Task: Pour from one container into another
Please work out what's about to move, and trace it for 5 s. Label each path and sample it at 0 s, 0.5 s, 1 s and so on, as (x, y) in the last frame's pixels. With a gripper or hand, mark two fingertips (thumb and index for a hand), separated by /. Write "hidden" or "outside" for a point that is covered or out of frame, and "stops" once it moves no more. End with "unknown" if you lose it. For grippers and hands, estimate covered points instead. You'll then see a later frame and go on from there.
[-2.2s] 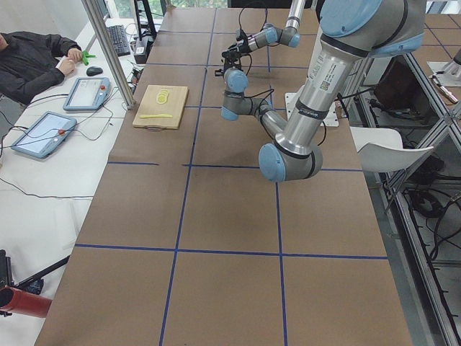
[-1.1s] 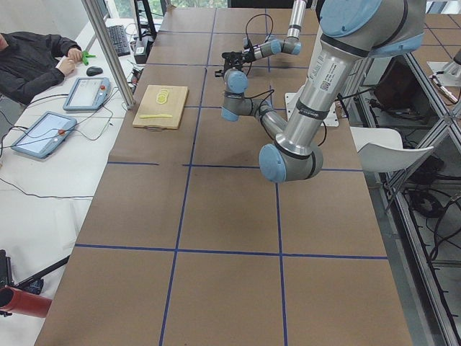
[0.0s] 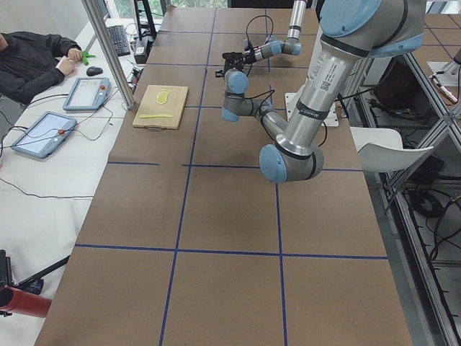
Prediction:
robot's left gripper: (225, 72)/(229, 72) (225, 72)/(229, 72) (225, 71)/(229, 71) (225, 71)/(229, 71) (225, 71)/(229, 71) (225, 70)/(229, 70) (225, 69)/(229, 69) (226, 68)/(230, 68) (223, 64)/(227, 63) (217, 69)/(221, 68) (207, 78)/(211, 76)
robot's right gripper: (227, 68)/(227, 64) (229, 70)/(229, 62) (228, 66)/(228, 58) (225, 55)/(224, 46) (211, 45)/(211, 37) (209, 28)/(207, 19) (221, 12)/(218, 5) (235, 9)/(234, 2) stops

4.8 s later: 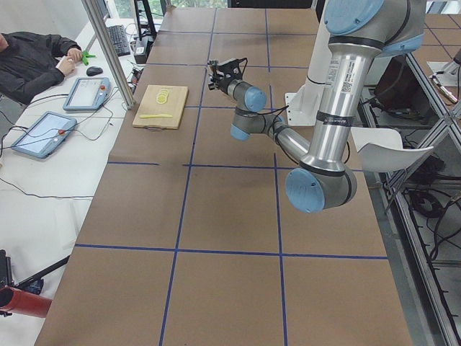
metal jigger: (213, 71) (202, 87) (195, 100) (197, 106) (200, 114) (202, 124) (203, 134) (205, 144) (213, 150) (219, 154) (222, 157)
hand on the left: (70, 58)/(73, 61) (70, 58)/(73, 61) (70, 59)/(73, 61) (70, 59)/(73, 62) (71, 59)/(74, 62) (71, 59)/(75, 62) (71, 59)/(74, 62) (71, 59)/(74, 62) (71, 60)/(75, 62) (68, 55)/(72, 58) (62, 49)/(67, 53)
hand on the right: (71, 56)/(76, 61) (71, 56)/(76, 61) (71, 56)/(76, 61) (71, 56)/(76, 61) (71, 56)/(76, 60) (71, 55)/(76, 60) (71, 55)/(76, 60) (71, 55)/(76, 60) (71, 56)/(77, 60) (73, 49)/(80, 52) (73, 43)/(79, 44)
robot's left gripper: (211, 75)/(215, 73) (195, 89)/(198, 86) (187, 105)/(190, 102) (187, 112)/(189, 108) (195, 117)/(196, 113) (196, 131)/(197, 127) (198, 141)/(199, 137) (199, 148)/(199, 144) (207, 155)/(207, 151) (215, 156)/(215, 153) (217, 161)/(218, 157)

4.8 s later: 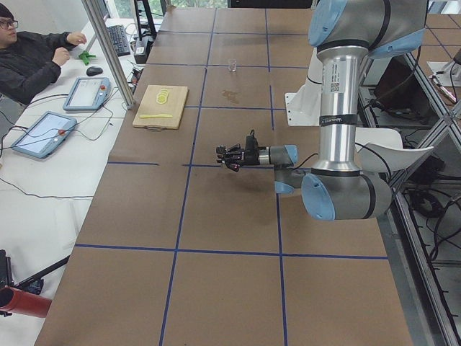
metal jigger: (221, 157) (223, 158) (225, 158) (228, 159) (232, 159) (233, 160) (234, 161) (234, 162) (235, 162) (236, 162) (238, 162)
hand on the left: (64, 50)/(68, 54) (59, 46)/(64, 50) (53, 43)/(59, 46) (48, 39)/(55, 41) (44, 37)/(52, 39) (46, 37)/(54, 39) (48, 38)/(56, 40) (48, 35)/(56, 38) (46, 28)/(52, 31) (45, 23)/(50, 28) (45, 24)/(52, 29)
hand on the right: (76, 42)/(82, 43) (66, 45)/(72, 48) (57, 48)/(63, 53) (48, 52)/(53, 59) (46, 51)/(51, 59) (46, 50)/(51, 58) (48, 50)/(53, 58) (46, 42)/(50, 47) (40, 21)/(40, 17) (36, 8)/(35, 0) (35, 9)/(34, 1)
robot's left gripper: (217, 160)/(217, 157) (218, 161)/(218, 157) (217, 162)/(218, 158) (221, 162)/(222, 158) (227, 161)/(227, 158) (229, 163)/(229, 159) stops

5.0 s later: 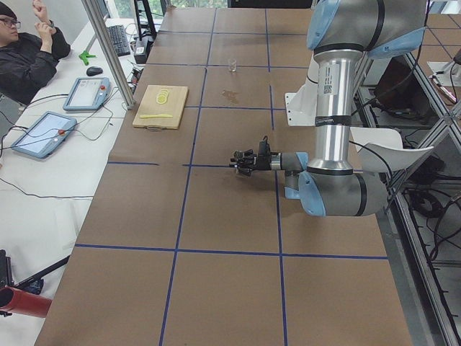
hand on the left: (45, 24)/(52, 29) (45, 25)/(52, 29) (44, 26)/(51, 30) (35, 30)/(43, 34) (26, 35)/(34, 38) (17, 39)/(25, 42) (17, 39)/(25, 42) (17, 39)/(25, 42) (11, 36)/(15, 35) (6, 33)/(5, 28) (3, 33)/(1, 27)
hand on the right: (35, 9)/(35, 1) (33, 11)/(31, 3) (31, 13)/(27, 5) (23, 21)/(19, 16) (16, 29)/(10, 27) (9, 37)/(2, 38) (9, 37)/(2, 37) (9, 36)/(2, 36) (9, 30)/(2, 29) (9, 24)/(2, 21) (9, 24)/(1, 19)
robot's left gripper: (230, 165)/(231, 160) (230, 166)/(231, 160) (230, 167)/(231, 159) (230, 168)/(233, 156) (231, 170)/(234, 155) (239, 168)/(242, 153) (242, 165)/(244, 149) (243, 160)/(245, 143) (244, 137)/(247, 121) (254, 94)/(258, 81) (256, 78)/(260, 66)

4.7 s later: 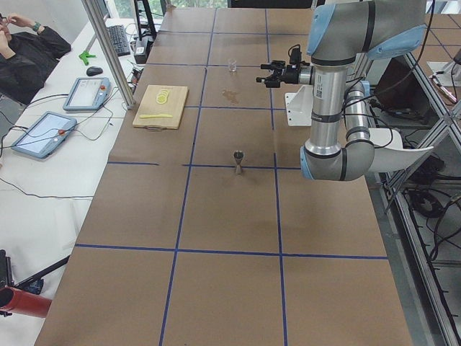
hand on the left: (4, 32)/(1, 25) (3, 34)/(1, 28) (3, 35)/(1, 29) (4, 35)/(1, 29) (4, 34)/(2, 28) (4, 34)/(2, 28) (5, 33)/(3, 28) (5, 33)/(3, 27) (45, 45)/(47, 41) (88, 58)/(94, 55) (88, 58)/(94, 55)
hand on the right: (9, 22)/(1, 18) (9, 25)/(1, 20) (8, 26)/(2, 20) (8, 21)/(2, 15) (7, 16)/(2, 9) (8, 15)/(3, 9) (10, 17)/(5, 12) (12, 19)/(8, 15) (12, 21)/(7, 17) stops
robot's left gripper: (256, 83)/(259, 71) (256, 78)/(260, 66) (255, 94)/(260, 82) (257, 98)/(262, 84) (243, 98)/(246, 82) (224, 89)/(225, 75) (218, 81)/(217, 76) (224, 81)/(225, 77) (249, 93)/(252, 81) (256, 91)/(260, 76) (243, 93)/(244, 77)

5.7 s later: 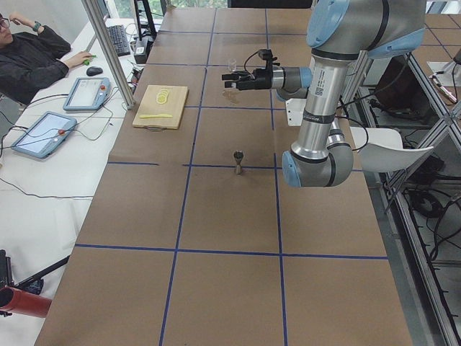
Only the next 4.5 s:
hand on the right: (13, 22)/(9, 19) (13, 22)/(9, 19) (13, 22)/(9, 19) (13, 22)/(9, 19) (13, 22)/(9, 19) (13, 23)/(8, 20) (12, 25)/(7, 21) (12, 27)/(7, 23) (11, 30)/(6, 26) (10, 33)/(5, 29)
robot's left gripper: (225, 86)/(222, 78) (225, 80)/(223, 72) (234, 81)/(236, 63) (230, 104)/(239, 85) (209, 123)/(225, 111) (122, 142)/(147, 137) (99, 206)/(123, 190) (182, 261)/(192, 235) (198, 260)/(207, 234) (192, 255)/(202, 229)

